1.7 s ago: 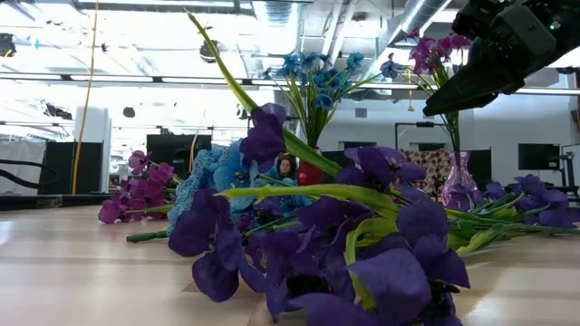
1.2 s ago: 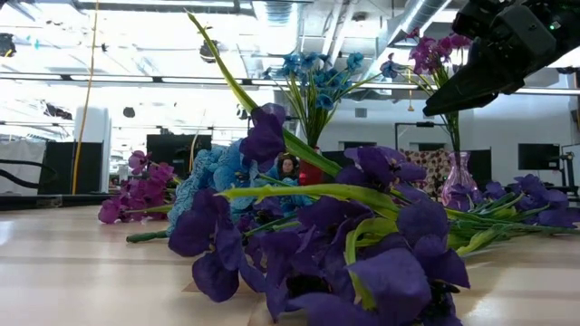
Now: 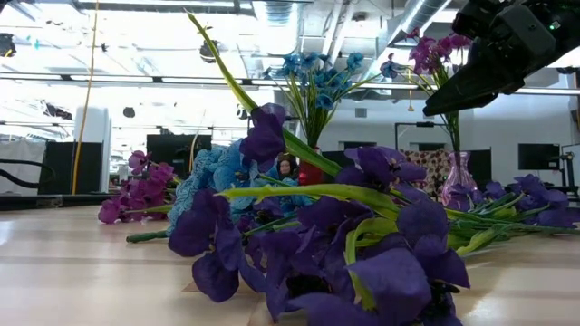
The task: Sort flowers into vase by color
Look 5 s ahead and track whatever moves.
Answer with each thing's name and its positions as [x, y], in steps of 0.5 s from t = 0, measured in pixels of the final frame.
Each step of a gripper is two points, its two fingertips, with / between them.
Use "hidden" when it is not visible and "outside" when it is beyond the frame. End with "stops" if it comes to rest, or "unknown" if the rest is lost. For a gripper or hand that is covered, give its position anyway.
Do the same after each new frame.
robot's left gripper: outside outside outside outside outside outside outside outside [4, 47]/outside outside outside

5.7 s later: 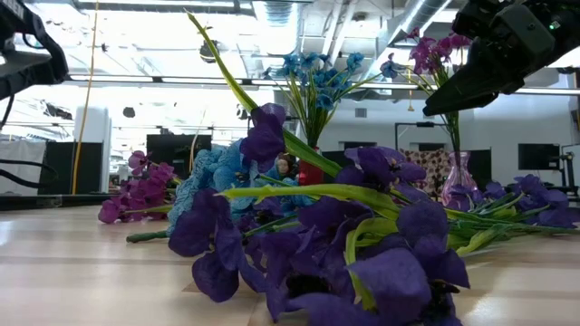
robot's left gripper: outside [24, 10]/outside [100, 28]/outside [112, 69]/[112, 47] [114, 100]/[116, 80] stops
robot's right gripper: [425, 104]/[423, 113] [425, 104]/[423, 113] [406, 84]/[407, 97] [356, 80]/[357, 93] [284, 100]/[289, 109] [247, 135]/[256, 137] [227, 166]/[237, 167] [226, 177]/[236, 178] [224, 211]/[234, 208] [237, 219]/[246, 215] [242, 219]/[245, 217]

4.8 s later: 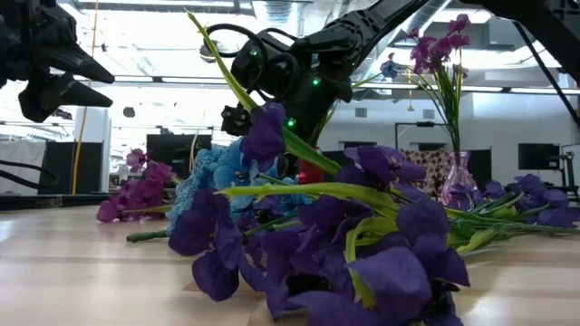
magenta flower bunch: [169, 192] [179, 187] [186, 138] [220, 45] [343, 7] [455, 19] [474, 28] [500, 24] [479, 16] [479, 22] [483, 32]
robot's right gripper: [240, 219]/[246, 216] [242, 217]/[243, 217] [245, 172]/[246, 172] [258, 55]/[258, 57] outside outside outside outside [459, 1]/[459, 2] outside [480, 16]/[481, 17]

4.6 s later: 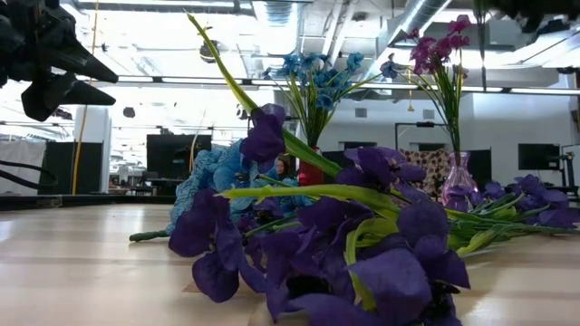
magenta flower bunch: [481, 24] [483, 34] [477, 37] [471, 39] [465, 42] [458, 51] [448, 57] [447, 59] [447, 63] [449, 75] [450, 88]
robot's right gripper: outside [476, 23]/[477, 24] [462, 47]/[463, 47] [464, 44]/[465, 45] [455, 53]/[456, 54] [447, 56]/[449, 57] [440, 69]/[442, 70] [440, 70]/[443, 71] [440, 68]/[442, 69] [437, 80]/[440, 81] [439, 87]/[451, 89]

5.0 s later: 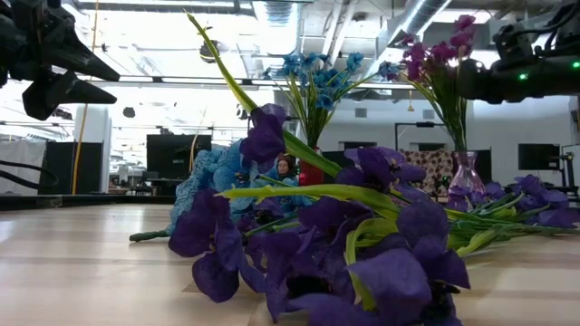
robot's left gripper: [117, 98]/[119, 80] [117, 99]/[119, 80] [117, 99]/[119, 80] [117, 99]/[119, 80] [117, 98]/[119, 80] [117, 98]/[119, 80] [117, 99]/[119, 80] [117, 99]/[119, 80] [117, 98]/[120, 79] [127, 93]/[130, 76] [152, 98]/[156, 84]
robot's right gripper: [439, 87]/[451, 89] [445, 97]/[460, 99] [454, 98]/[471, 100] [471, 94]/[489, 96] [471, 76]/[482, 85] [496, 41]/[490, 59] [527, 0]/[502, 30] outside outside/[487, 23] [485, 112]/[448, 125] [511, 137]/[465, 148]

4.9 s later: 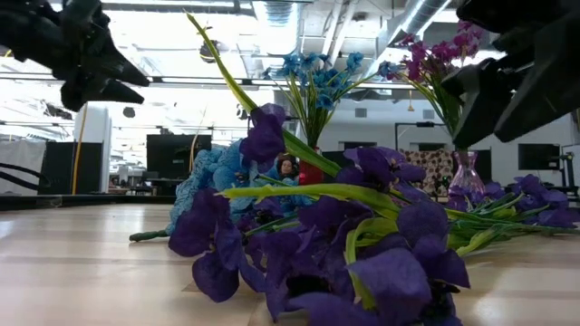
dark purple flower bunch: [346, 231] [346, 231] [346, 231] [350, 235] [324, 219] [322, 135] [344, 23] hidden hidden [231, 22] [215, 32]
robot's left gripper: [145, 100]/[149, 87] [165, 100]/[167, 86] [165, 101]/[168, 88] [164, 104]/[167, 90] [165, 103]/[167, 89] [165, 102]/[167, 87] [165, 102]/[167, 87] [178, 72]/[177, 55] [191, 26]/[188, 8] [213, 22]/[212, 6] [222, 15]/outside
robot's right gripper: [499, 137]/[458, 146] [538, 162]/[488, 168] [576, 200]/[516, 198] [576, 262]/[513, 247] [571, 263]/[556, 260] [558, 175]/[550, 176] [442, 36]/[438, 39] outside outside [220, 5]/[221, 6] [205, 12]/[206, 13]

